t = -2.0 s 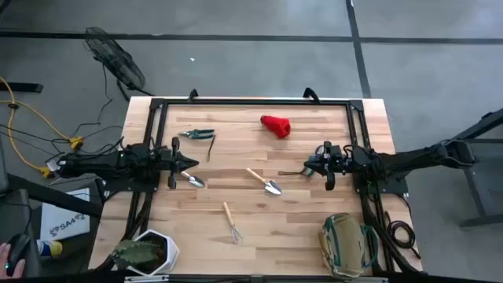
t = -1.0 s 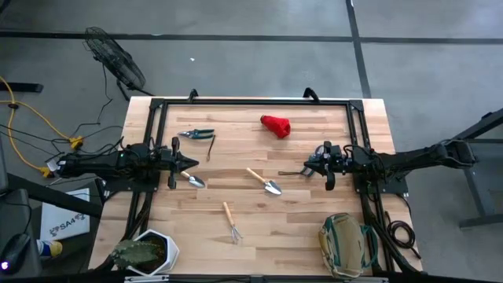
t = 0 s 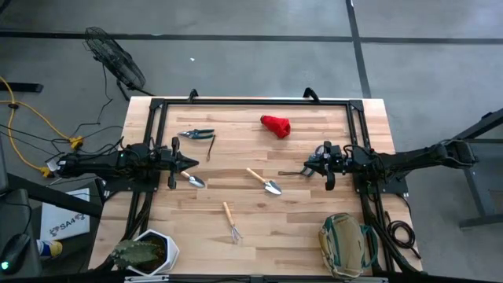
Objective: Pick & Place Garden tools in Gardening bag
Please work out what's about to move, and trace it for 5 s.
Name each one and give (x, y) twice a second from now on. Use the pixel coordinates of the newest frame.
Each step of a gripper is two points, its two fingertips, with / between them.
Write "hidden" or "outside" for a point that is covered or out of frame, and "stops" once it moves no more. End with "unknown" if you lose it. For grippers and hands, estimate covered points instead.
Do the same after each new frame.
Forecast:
robot's right gripper: (304, 164)/(304, 164) (304, 164)/(304, 164) (304, 164)/(304, 164) (304, 164)/(304, 164) (304, 164)/(304, 164) (304, 164)/(304, 164) (304, 164)/(304, 164) (304, 160)/(304, 160) (301, 158)/(301, 158) (294, 161)/(294, 161) (289, 170)/(290, 164)

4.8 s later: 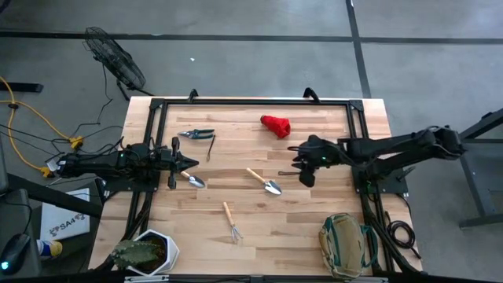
robot's right gripper: (291, 166)/(292, 161) (290, 174)/(290, 168) (291, 177)/(291, 171) (291, 178)/(291, 172) (287, 178)/(287, 172) (287, 174)/(288, 168) (289, 174)/(289, 168) (288, 173)/(288, 167) (287, 176)/(287, 169) stops

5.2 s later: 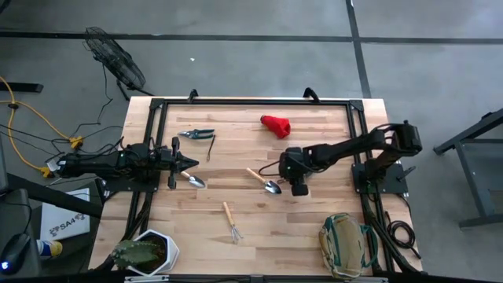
green pruning shears with strap: (314, 161) (314, 161) (314, 161) (314, 161) hidden (313, 160) (310, 156) (304, 151) (304, 149) (309, 155) (311, 174)
robot's right gripper: (287, 180)/(286, 174) (287, 183)/(286, 177) (290, 182)/(290, 181) (288, 179)/(288, 179) (284, 168)/(284, 168) (288, 152)/(288, 152) (295, 140)/(295, 140) (302, 134)/(302, 134) (312, 130)/(312, 130) (322, 129)/(322, 129) (321, 154)/(321, 154)

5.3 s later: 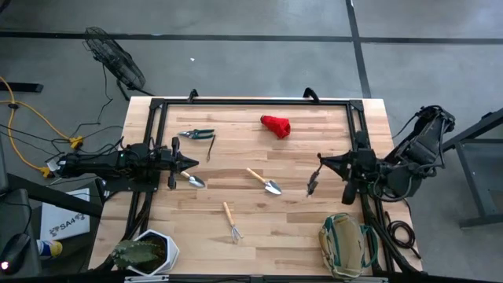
green pruning shears with strap: (312, 186) (319, 187) (329, 199) (345, 201) (356, 211) (368, 221) (382, 231) (399, 242) (406, 262) (406, 273) (399, 278)
robot's right gripper: (320, 161)/(320, 161) (323, 175)/(323, 175) (343, 187)/(342, 187) (356, 191)/(356, 191) (373, 206)/(373, 206) (397, 222)/(397, 222) (418, 239)/(418, 239) (441, 253)/(441, 253) (447, 271)/(447, 271) outside outside

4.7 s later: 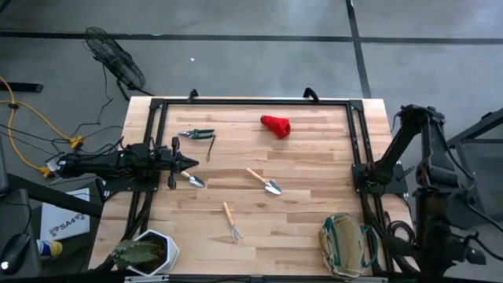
green pruning shears with strap: (406, 278) (395, 279) (393, 280) hidden hidden hidden hidden hidden hidden (381, 270) (382, 276)
robot's right gripper: outside outside outside outside outside outside outside outside (397, 273)/(397, 273) outside outside

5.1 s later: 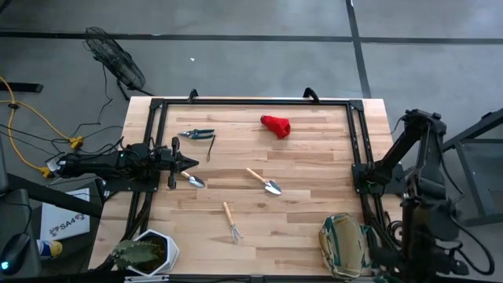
green pruning shears with strap: (383, 278) (379, 279) (374, 276) (366, 276) (359, 276) (357, 277) (357, 275) stops
robot's right gripper: outside outside outside outside outside (377, 281)/(376, 281) (371, 275)/(371, 275) (381, 280)/(381, 280) (371, 279)/(371, 279) (374, 277)/(374, 277) (376, 269)/(376, 269)

